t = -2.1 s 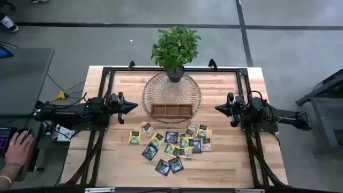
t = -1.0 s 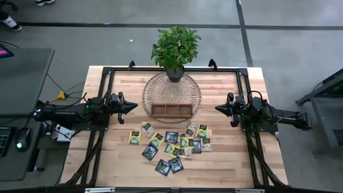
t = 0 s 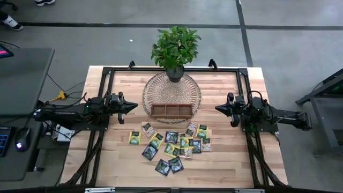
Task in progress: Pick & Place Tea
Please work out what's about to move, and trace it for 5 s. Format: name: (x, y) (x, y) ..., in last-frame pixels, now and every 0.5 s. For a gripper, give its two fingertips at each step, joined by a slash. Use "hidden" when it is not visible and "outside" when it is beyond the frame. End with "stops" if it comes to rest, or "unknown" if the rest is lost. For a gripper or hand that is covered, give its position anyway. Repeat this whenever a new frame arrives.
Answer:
robot's left gripper: (138, 105)/(138, 105) (138, 105)/(138, 105) (138, 112)/(138, 113) (136, 109)/(136, 109) (134, 117)/(134, 121) (127, 123)/(127, 128) (132, 130)/(131, 136) (134, 130)/(133, 136) (135, 128)/(134, 138) stops

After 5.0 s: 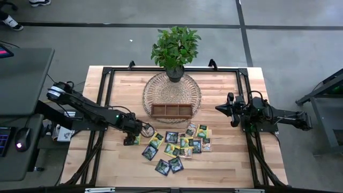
yellow-green tea bag: (135, 138) (136, 137) (137, 137) (138, 136) (140, 134) (146, 125) (152, 117) hidden hidden hidden hidden
robot's left gripper: (137, 127)/(137, 138) (137, 129)/(137, 138) (137, 131)/(138, 136) (137, 133)/(137, 134) (136, 132)/(136, 132) (141, 120)/(141, 120) (151, 109)/(151, 109) (159, 105)/(159, 105) stops

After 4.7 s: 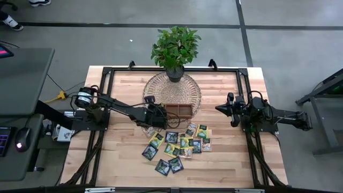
robot's left gripper: (159, 104)/(159, 104) (158, 103)/(160, 107) (158, 100)/(160, 105) (158, 105)/(159, 111) (158, 130)/(156, 136) (161, 134)/(157, 142) (162, 130)/(158, 139) (163, 130)/(159, 139) (162, 135)/(159, 141) (160, 137)/(159, 140) (158, 138)/(158, 138)

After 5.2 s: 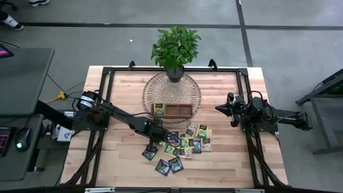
yellow-green tea bag: (159, 141) (158, 135) hidden hidden hidden (159, 109) stops
robot's left gripper: (158, 138)/(158, 138) (157, 128)/(157, 128) (160, 114)/(160, 114) (159, 105)/(159, 105) (158, 105)/(158, 105) (158, 106)/(158, 106) (158, 104)/(158, 106) (158, 103)/(159, 107) (158, 102)/(159, 108) (158, 100)/(159, 108) (155, 101)/(157, 112)

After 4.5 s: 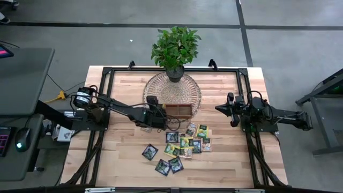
beige tea bag: (147, 126) (147, 126) (147, 126) (147, 126) (147, 126) (148, 125) (150, 127) (150, 129) (150, 131) (148, 133) (146, 131)
robot's left gripper: (158, 100)/(159, 108) (155, 101)/(157, 112) (147, 117)/(144, 127) (147, 117)/(145, 127) (147, 114)/(145, 124) (149, 114)/(147, 124) (144, 121)/(145, 131) (144, 124)/(145, 133) (144, 127)/(145, 130) (143, 131)/(143, 131) (140, 127)/(140, 127)

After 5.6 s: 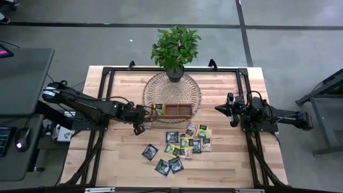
beige tea bag: (147, 123) hidden hidden hidden hidden hidden hidden (171, 110) stops
robot's left gripper: (143, 119)/(143, 119) (150, 109)/(150, 109) (161, 102)/(161, 102) (168, 102)/(168, 102) (168, 102)/(168, 102) (168, 103)/(168, 103) (167, 102)/(169, 107) (161, 107)/(163, 114) (150, 127)/(150, 134) (139, 143)/(136, 150) (141, 150)/(138, 157)

